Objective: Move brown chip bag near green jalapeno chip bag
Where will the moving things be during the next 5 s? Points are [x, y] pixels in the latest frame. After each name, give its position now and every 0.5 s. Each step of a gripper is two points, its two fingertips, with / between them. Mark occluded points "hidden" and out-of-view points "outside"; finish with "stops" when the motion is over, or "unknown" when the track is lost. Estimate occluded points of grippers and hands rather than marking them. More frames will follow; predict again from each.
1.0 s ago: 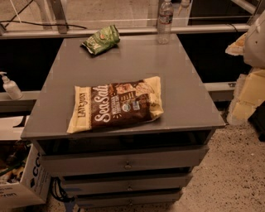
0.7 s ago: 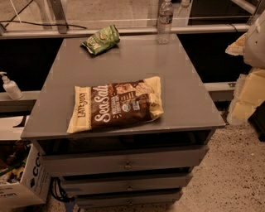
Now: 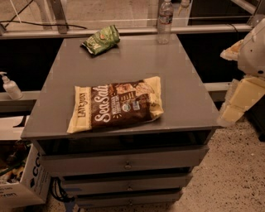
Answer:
brown chip bag: [115, 105] [115, 105] [115, 105] [115, 105] [115, 105] [115, 105] [116, 103] [116, 100] [117, 98] [118, 97] [117, 87]
robot gripper: [222, 123]/[221, 55] [197, 120]/[202, 57] [172, 113]/[179, 54] [156, 116]/[164, 62] [146, 122]/[155, 72] [141, 124]/[151, 79] [141, 115]/[149, 82] [144, 101]/[149, 82] [146, 87]/[149, 82] [146, 85]/[149, 80] [142, 71]/[145, 66]

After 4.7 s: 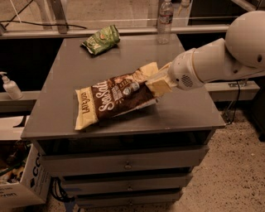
brown chip bag: [118, 96] [116, 83] [115, 69] [113, 58] [110, 52] [109, 52] [108, 53] [108, 55] [107, 57] stops
robot gripper: [146, 83]/[149, 78] [141, 65]/[143, 61] [135, 49]/[137, 45] [130, 37]/[132, 33] [125, 31]/[128, 27] [126, 33]/[128, 29] [126, 35]/[129, 31] [124, 42]/[133, 29] [122, 49]/[137, 26] [124, 56]/[143, 26] [133, 65]/[155, 31]

